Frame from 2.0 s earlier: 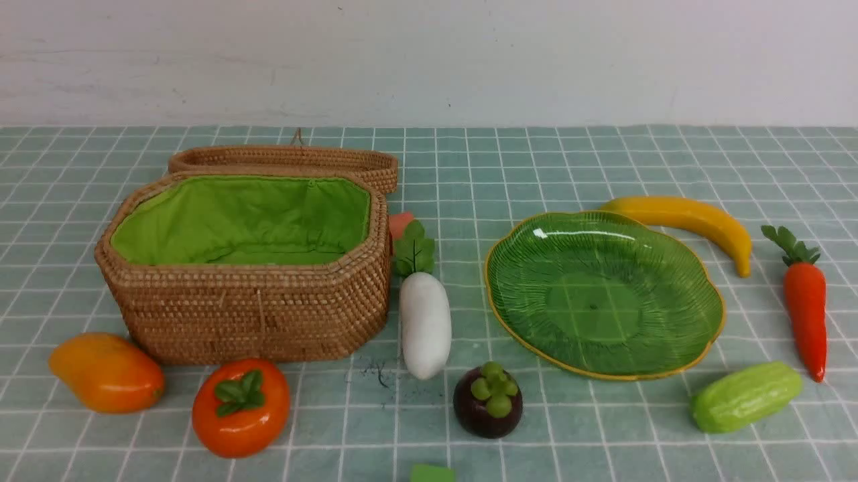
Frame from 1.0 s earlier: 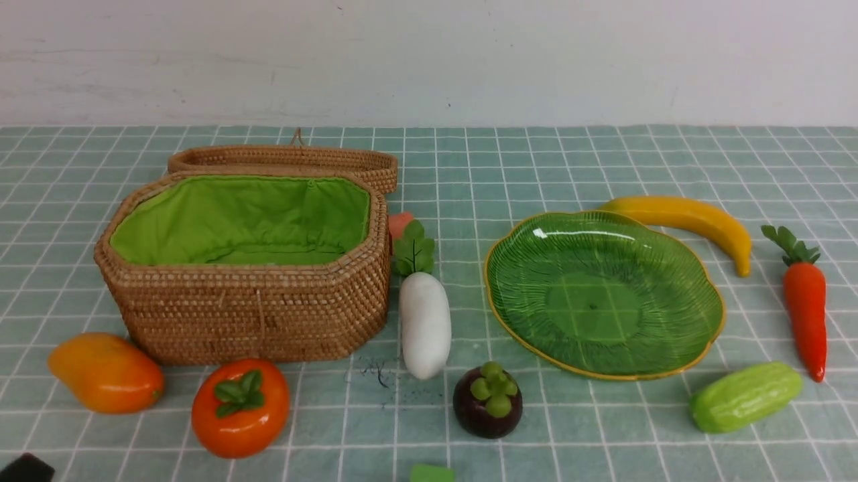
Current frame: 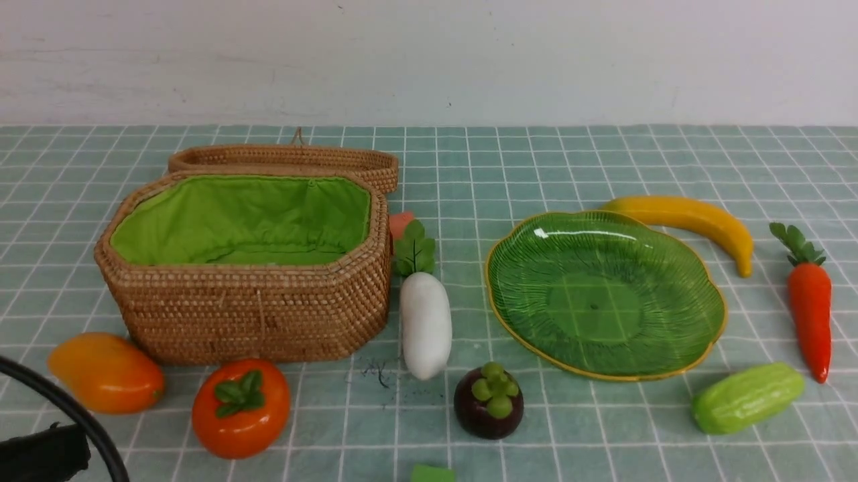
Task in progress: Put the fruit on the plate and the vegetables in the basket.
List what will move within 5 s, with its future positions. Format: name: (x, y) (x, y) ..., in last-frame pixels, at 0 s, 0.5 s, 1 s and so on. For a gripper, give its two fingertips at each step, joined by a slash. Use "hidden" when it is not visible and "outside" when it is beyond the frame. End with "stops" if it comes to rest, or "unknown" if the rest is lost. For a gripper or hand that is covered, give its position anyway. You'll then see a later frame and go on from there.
orange mango: (107, 372) (107, 372) (107, 372) (107, 372) (102, 377) (99, 394) (81, 434) (84, 432) (83, 432) (77, 439) (101, 380)
robot's left gripper: (77, 445)/(77, 445) (107, 462)/(107, 462) (35, 401)/(35, 401) (41, 378)/(71, 353) (46, 389)/(95, 336) (65, 399)/(101, 357) (65, 392)/(97, 360) (16, 361)/(85, 325) outside/(86, 388) (45, 445)/(124, 429) (48, 382)/(126, 367)

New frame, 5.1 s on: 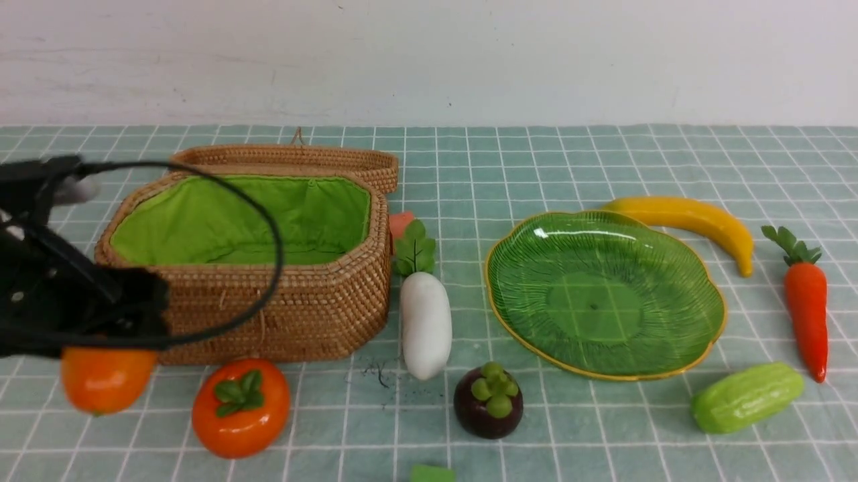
orange mango: (107, 366) (458, 288) (576, 284) (608, 302) (624, 313) (620, 306) (614, 298) stops
red-orange persimmon: (241, 407) (241, 407) hidden (241, 407) (241, 407) (241, 407) hidden hidden (241, 409) (274, 416) (486, 284)
robot's left gripper: (88, 350)/(164, 341) (494, 258)/(553, 289) (564, 283)/(614, 309) (564, 223)/(625, 249) (413, 214)/(413, 214) (186, 423)/(186, 423) (236, 393)/(283, 429) (240, 394)/(287, 429) (234, 402)/(275, 432) (229, 409)/(280, 433) (498, 256)/(546, 285)

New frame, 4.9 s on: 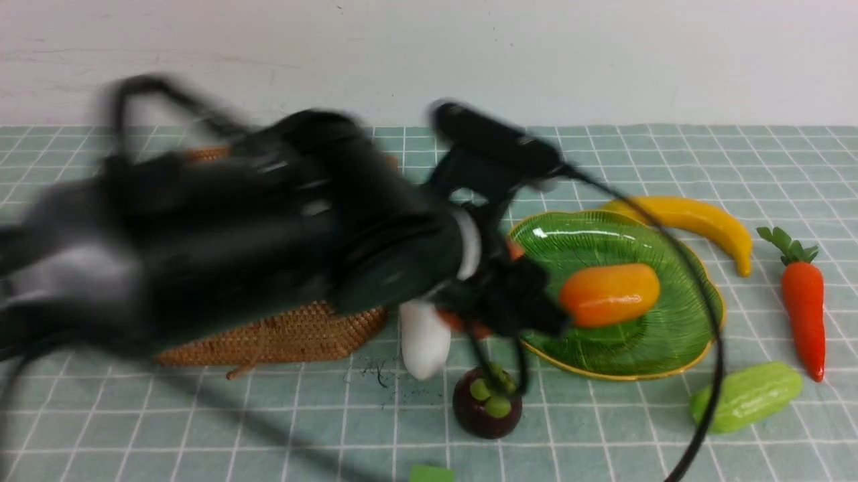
orange mango: (609, 295) (630, 289) (646, 301) (648, 306) (643, 304) (641, 303) (641, 303) (644, 304) (650, 305) stops
red-orange persimmon: (479, 287) (536, 271) (564, 278) stops
dark purple mangosteen: (488, 400) (488, 400) (488, 400) (488, 400) (488, 400) (522, 363) (579, 302) (583, 320) (586, 329) stops
white radish with leaves: (422, 304) (422, 304) (422, 304) (422, 304) (422, 304) (422, 304) (422, 304) (422, 304) (422, 304) (428, 300) (446, 268)
robot's left gripper: (470, 267)/(519, 297) (547, 250)/(585, 270) (533, 238)/(592, 268) (515, 253)/(515, 253) (482, 366)/(520, 401) (480, 382)/(518, 426) (566, 252)/(617, 284) (560, 278)/(619, 316) (444, 300)/(491, 318) (410, 315)/(463, 335) (421, 340)/(463, 354)

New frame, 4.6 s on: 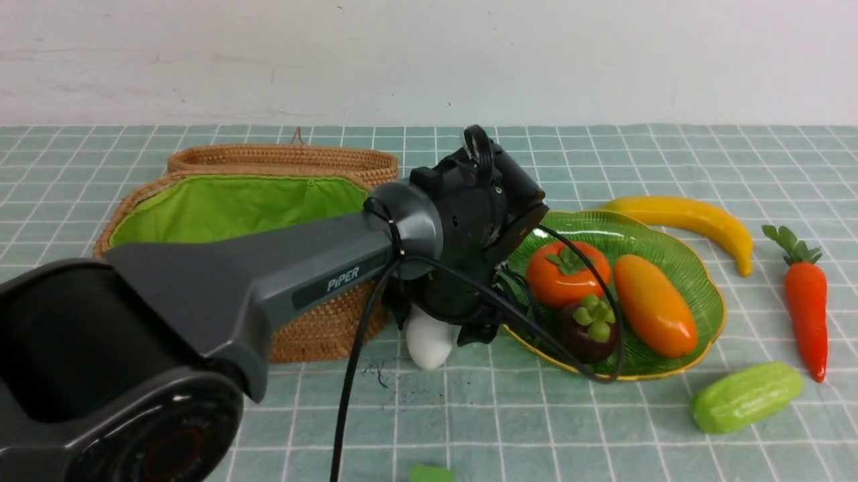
white radish with leaves: (429, 299) (450, 260) (471, 222) (379, 215) (288, 208) hidden hidden hidden hidden hidden hidden
light green cucumber: (747, 398) (747, 398) (747, 398) (747, 398) (747, 398) (747, 398) (747, 398) (747, 398) (759, 400) (774, 403) (684, 222)
robot's left gripper: (409, 317)/(462, 337) (421, 340)/(463, 354) (452, 243)/(502, 266) (192, 194)/(204, 243) (193, 215)/(193, 259) (176, 183)/(205, 240) (303, 217)/(303, 217) (252, 459)/(252, 459) (217, 468)/(217, 468) outside (180, 425)/(180, 425)
robot's right gripper: outside outside outside outside outside outside (823, 408)/(846, 395) (775, 372)/(803, 376) (739, 360)/(814, 399) (729, 397)/(782, 423) (641, 239)/(687, 244)

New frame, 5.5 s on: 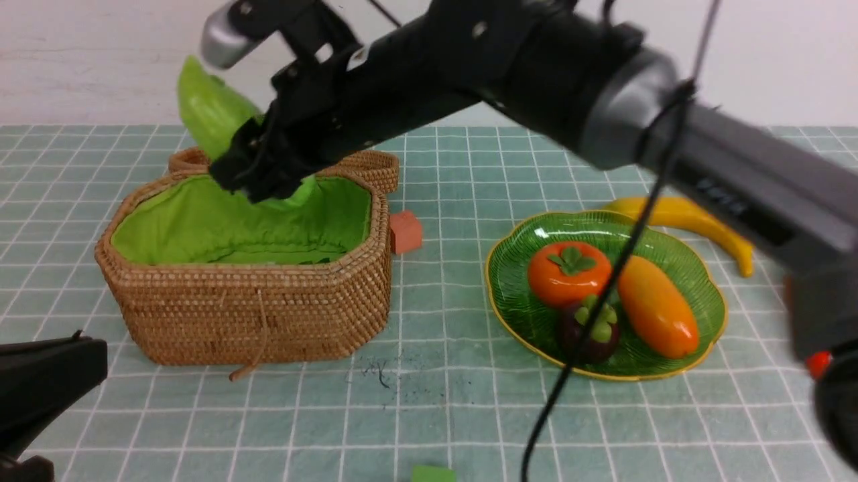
light green cucumber: (243, 134) (303, 261) (316, 263) (319, 264) (319, 264) (319, 264) (319, 264) (319, 264) hidden hidden hidden
orange carrot with leaves: (804, 303) (804, 303) (804, 303) (804, 303) (805, 303) (764, 275) (657, 205) (498, 196) (267, 249) (224, 261) (224, 261)
robot's left gripper: (97, 355)/(97, 355) (102, 352)/(102, 352) (163, 348)/(163, 348) (166, 340)/(166, 340) (166, 340)/(166, 340) (166, 341)/(166, 341) (166, 341)/(166, 341) (92, 338)/(92, 338) (89, 313)/(89, 313) (135, 258)/(135, 258) (141, 260)/(141, 260)
robot's right gripper: (227, 174)/(259, 140) (270, 200)/(318, 159) (689, 110)/(689, 109) (814, 306)/outside (768, 316)/(812, 324) (803, 261)/(834, 264) (675, 274)/(695, 263) (386, 178)/(397, 150) (241, 221)/(260, 173) (625, 92)/(654, 67) (721, 220)/(761, 215)

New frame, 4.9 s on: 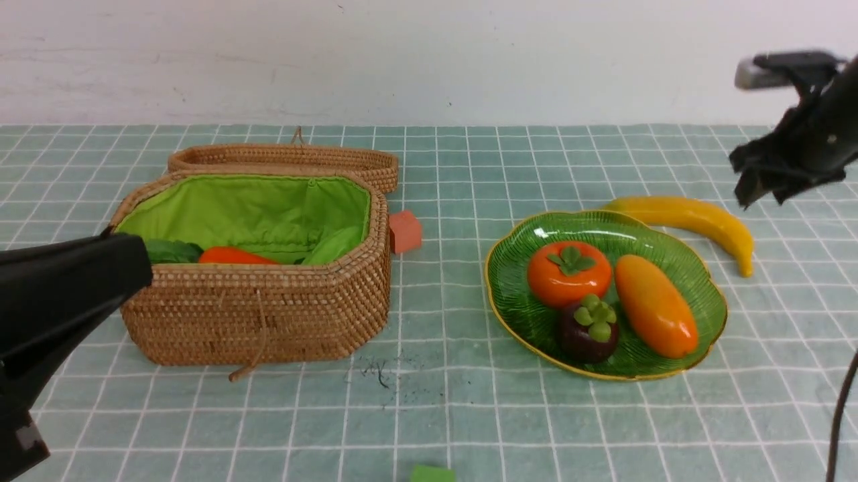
yellow banana: (688, 224) (688, 224) (677, 217) (657, 206) (627, 265) (621, 262) stops
robot's left gripper: (142, 256)/(142, 256) (140, 263)/(140, 263) (133, 274)/(133, 274) (133, 273)/(134, 273) (125, 276)/(126, 276) (20, 366)/(20, 366) (69, 444)/(69, 444) (55, 449)/(55, 449) (31, 459)/(32, 459) (22, 462)/(24, 463) (21, 462)/(25, 464)
robot's right gripper: (732, 203)/(767, 198) (702, 245)/(738, 237) (711, 241)/(735, 239) (686, 238)/(711, 234) (674, 251)/(720, 245) (844, 228)/(845, 228) outside outside outside outside outside

